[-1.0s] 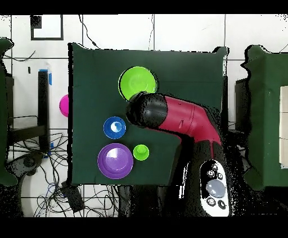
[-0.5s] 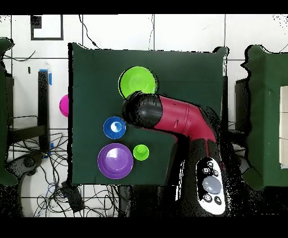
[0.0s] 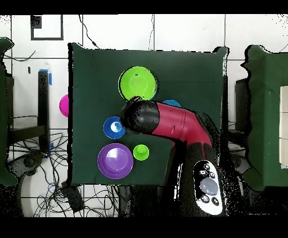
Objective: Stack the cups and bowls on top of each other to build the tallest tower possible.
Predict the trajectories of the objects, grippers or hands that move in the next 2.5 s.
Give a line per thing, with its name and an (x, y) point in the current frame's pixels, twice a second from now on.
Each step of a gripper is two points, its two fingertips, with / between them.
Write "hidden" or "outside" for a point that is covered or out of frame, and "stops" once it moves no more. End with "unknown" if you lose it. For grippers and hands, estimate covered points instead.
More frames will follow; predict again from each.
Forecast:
gripper: (141, 105)/(148, 112) (139, 111)/(146, 118) (135, 113)/(143, 119) (135, 113)/(142, 120) stops

